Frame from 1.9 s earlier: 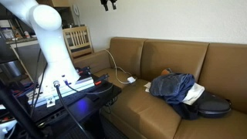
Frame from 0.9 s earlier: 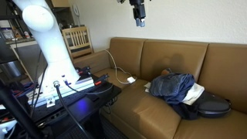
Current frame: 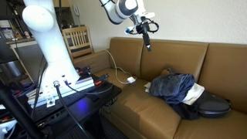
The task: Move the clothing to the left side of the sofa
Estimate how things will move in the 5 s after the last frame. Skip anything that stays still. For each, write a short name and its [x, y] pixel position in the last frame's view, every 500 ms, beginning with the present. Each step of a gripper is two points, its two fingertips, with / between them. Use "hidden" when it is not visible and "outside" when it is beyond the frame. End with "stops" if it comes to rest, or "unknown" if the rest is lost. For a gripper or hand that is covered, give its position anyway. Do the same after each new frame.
blue jeans: [172, 86] [172, 86] [172, 86] [172, 86] [172, 86] [172, 86] [172, 86] [172, 87] [171, 85] [169, 82] [167, 78]
gripper: [151, 50]/[150, 47] [153, 61]/[155, 57] [152, 63]/[152, 59] [172, 71]/[168, 67] [172, 79]/[171, 74] [172, 80]/[169, 75] [176, 85]/[172, 80] [173, 85]/[170, 80] [174, 87]/[173, 85] [173, 83]/[172, 82] [167, 63]/[167, 62]

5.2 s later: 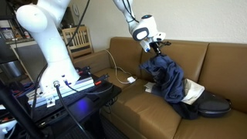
blue jeans: [166, 77] [157, 75] [142, 71] [123, 65] [115, 61] [103, 53] [97, 43] [106, 50] [108, 56] [107, 59] [107, 60]
gripper: [160, 57]/[159, 57] [148, 54]/[148, 54] [129, 48]/[128, 48] [109, 37]/[108, 36] [104, 36]/[104, 36] [90, 27]/[89, 27] [88, 16]/[88, 15] [106, 28]/[106, 28] [112, 38]/[111, 38] [104, 46]/[103, 45] [105, 48]/[103, 48]

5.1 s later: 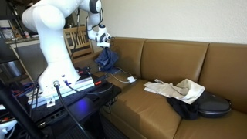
blue jeans: [107, 61] [108, 64] [109, 66] stops
gripper: [106, 49]/[104, 49] [115, 46]/[110, 47] [135, 41]/[128, 43] [140, 41]/[133, 42] [158, 49]/[151, 50] [174, 63]/[167, 64] [173, 67]/[167, 69] [177, 82]/[173, 82] [177, 87]/[174, 84] [176, 88]/[173, 85] [176, 94]/[173, 90]

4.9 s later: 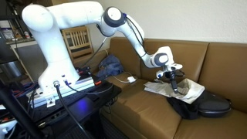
gripper: [177, 93]/[174, 89] [171, 98]/[170, 94] [173, 101]/[172, 97] [174, 99]/[172, 93] [171, 102]/[169, 96] [171, 99]/[172, 93] [171, 95]/[172, 92] [173, 97]/[173, 96] [170, 98]/[170, 97] [173, 101]/[173, 96] [174, 100]/[176, 95]

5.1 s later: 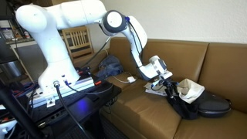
gripper: [175, 100]/[177, 94] [174, 99]/[175, 94] [176, 95]/[175, 89] [174, 96]/[175, 89] [173, 92]/[174, 86] [170, 85]/[170, 79] [171, 100]/[172, 93] [173, 103]/[176, 95] [168, 99]/[168, 92] [170, 97]/[170, 89] [177, 88]/[176, 81]

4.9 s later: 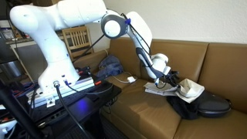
cream cloth garment: [178, 90] [178, 90] [178, 90] [177, 88] [172, 82] [162, 77] [148, 71] [133, 66] [124, 59] [120, 60] [115, 60]
gripper: [179, 87]/[178, 80] [173, 95]/[173, 90] [178, 92]/[178, 91] [176, 90]/[176, 90] [176, 70]/[176, 69] [154, 65]/[154, 65] [146, 63]/[146, 62] [130, 50]/[130, 50] [117, 42]/[117, 41] [113, 43]/[113, 43] [102, 47]/[102, 47]

